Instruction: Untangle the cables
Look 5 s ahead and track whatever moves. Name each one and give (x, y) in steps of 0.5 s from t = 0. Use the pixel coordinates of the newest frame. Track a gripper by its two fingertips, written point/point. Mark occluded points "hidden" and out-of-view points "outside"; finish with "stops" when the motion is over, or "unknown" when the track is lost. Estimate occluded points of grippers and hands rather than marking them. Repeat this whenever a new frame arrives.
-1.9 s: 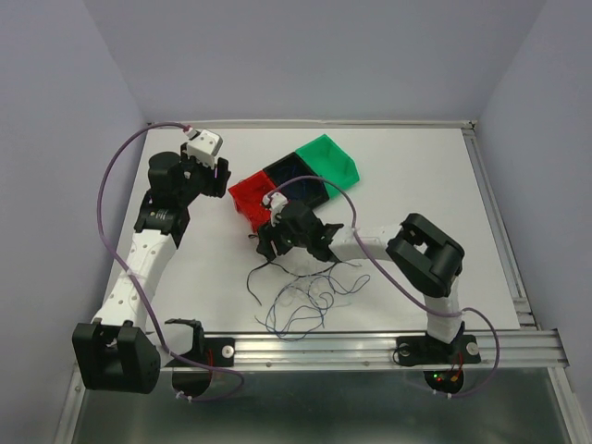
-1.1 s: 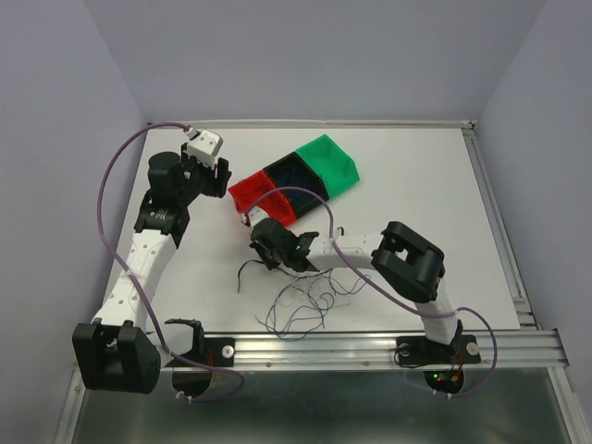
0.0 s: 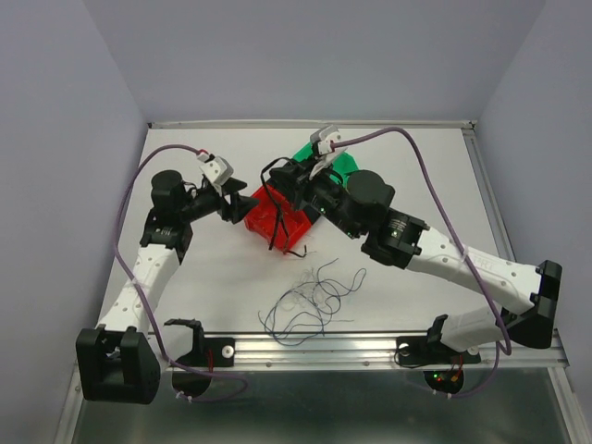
black cable: (278, 210) (274, 192) (270, 176) (267, 172) (264, 170) (267, 172) (275, 196) (276, 212) (274, 219) stops
robot's left gripper: (247, 184)/(260, 199) (266, 195)/(272, 217) (278, 209)/(278, 233) (273, 216)/(270, 234) (247, 197)/(248, 215) (234, 189)/(238, 214) (228, 188)/(233, 212) (222, 185)/(228, 210) stops
robot's right gripper: (270, 168)/(270, 168) (269, 123)/(269, 123) (263, 123)/(263, 123) (264, 117)/(264, 117) (251, 120)/(251, 120) (261, 116)/(261, 116) (266, 164)/(266, 164) (264, 191)/(264, 191) (264, 208)/(264, 208) (262, 197)/(275, 191) (270, 212)/(286, 202)

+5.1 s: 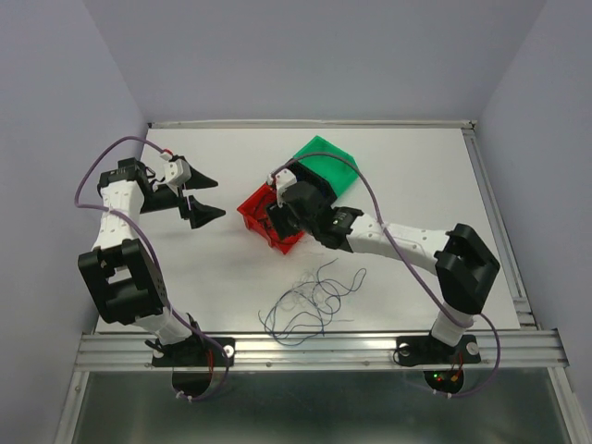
white cable: (309, 289) (309, 289) (309, 289) (309, 289) (309, 289) (309, 289) (309, 289) (309, 289) (309, 289) (309, 289) (314, 277)
robot's left gripper: (218, 184)/(226, 210) (218, 184)/(226, 211) (218, 185)/(226, 212) (225, 186)/(232, 214) (226, 186)/(232, 214) (226, 186)/(232, 214) (232, 166)/(255, 190) (211, 164)/(241, 182) (252, 184)/(269, 216) (302, 246)/(304, 273) (302, 256)/(303, 279)
robot's right gripper: (272, 223)/(287, 212) (276, 249)/(287, 234) (284, 244)/(285, 242) (280, 242)/(281, 240) (278, 246)/(279, 244) (281, 246)/(281, 246) (278, 222)/(278, 222) (276, 219)/(284, 212) (295, 204)/(315, 193) (331, 240)/(353, 234) (340, 234)/(364, 231)

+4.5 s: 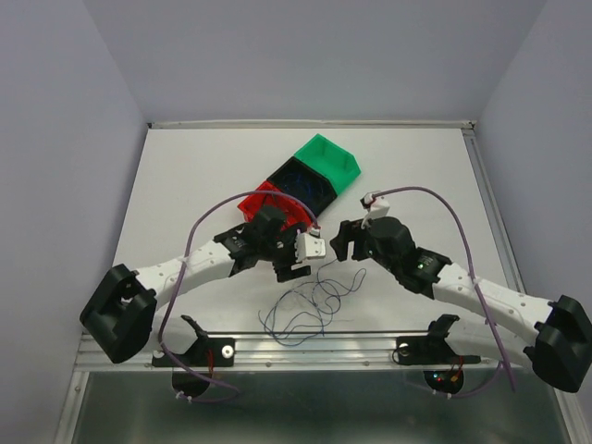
white cable: (309, 289) (314, 277) (318, 266) (323, 255) (331, 205) (313, 172) (301, 174) (303, 177) (303, 170) (302, 164) (303, 162)
blue cable: (312, 304) (309, 301) (306, 297) (302, 293) (299, 289) (297, 292) (297, 296) stops
robot's left gripper: (302, 246)/(304, 273) (302, 256)/(303, 279) (305, 273)/(305, 273) (327, 205)/(327, 205) (354, 144)/(354, 144) (278, 37)/(278, 37) (285, 31)/(285, 31) (279, 22)/(279, 22) (284, 24)/(284, 24) (295, 27)/(295, 27) (284, 26)/(284, 26)
robot's right gripper: (331, 240)/(353, 234) (340, 234)/(364, 231) (344, 234)/(366, 231) (333, 252)/(350, 236) (318, 258)/(321, 253) (316, 264)/(326, 238) (289, 255)/(298, 227) (291, 242)/(303, 214) (305, 253)/(318, 221) (277, 256)/(284, 224) (269, 223)/(269, 223)

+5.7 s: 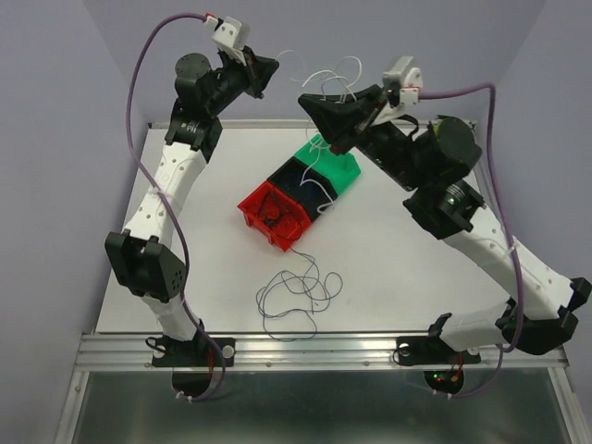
white cable: (324, 117) (331, 105) (333, 122) (333, 131) (332, 143) (330, 155) stops
robot's left gripper: (278, 61)/(278, 61) (296, 73)/(296, 73) (310, 112)/(310, 112) (308, 135)/(308, 135) (313, 148)/(313, 148) (312, 146)/(312, 146) (302, 145)/(314, 151) (303, 141)/(314, 147) (284, 143)/(303, 157) (259, 163)/(280, 184) (254, 174)/(274, 195)
robot's right gripper: (301, 93)/(301, 93) (326, 88)/(326, 88) (330, 94)/(330, 94) (327, 114)/(327, 114) (326, 136)/(326, 136) (318, 161)/(318, 161) (320, 167)/(325, 166) (321, 147)/(337, 144) (317, 198)/(343, 190) (299, 270)/(321, 255) (293, 280)/(306, 267)

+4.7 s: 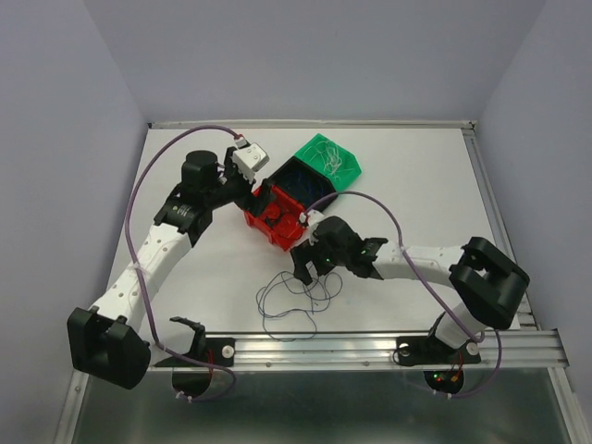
blue cable: (299, 295) (299, 299) (294, 292) (288, 308) (283, 313) (285, 297) (303, 207) (296, 155) (297, 168) (296, 180) (299, 185)
robot's left gripper: (255, 174)/(276, 195) (252, 175)/(273, 196) (250, 175)/(271, 196) (251, 175)/(271, 196) (250, 175)/(271, 196) (249, 175)/(269, 195) (244, 171)/(265, 191) (221, 163)/(246, 179) (221, 163)/(246, 178) (221, 163)/(246, 178) (225, 165)/(249, 181)
robot's right gripper: (294, 275)/(315, 258) (301, 277)/(301, 277) (296, 279)/(296, 279) (283, 316)/(301, 291) (271, 323)/(283, 303) (293, 289)/(293, 289) (319, 191)/(319, 191) (303, 135)/(303, 135) (306, 152)/(306, 152) (297, 184)/(297, 184) (294, 189)/(295, 188)

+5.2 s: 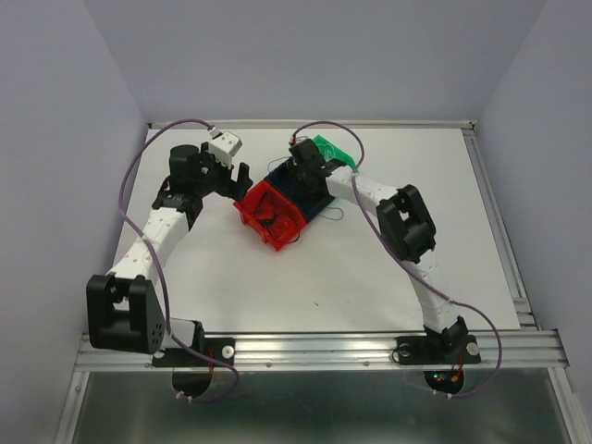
robot's left gripper: (228, 167)/(252, 181) (241, 144)/(262, 157) (254, 155)/(271, 166) (257, 166)/(273, 177) (267, 168)/(281, 178) (270, 172)/(281, 180) (270, 171)/(280, 179) (263, 163)/(276, 172) (239, 168)/(260, 185) (209, 194)/(238, 213) (206, 200)/(237, 216)
robot's right gripper: (295, 190)/(303, 188) (292, 175)/(314, 169) (323, 226)/(345, 217) (330, 216)/(331, 216) (318, 191)/(318, 191) (300, 194)/(300, 194) (300, 196)/(310, 193) (297, 175)/(324, 165) (333, 218)/(361, 210) (368, 230)/(396, 226) (377, 228)/(403, 227)

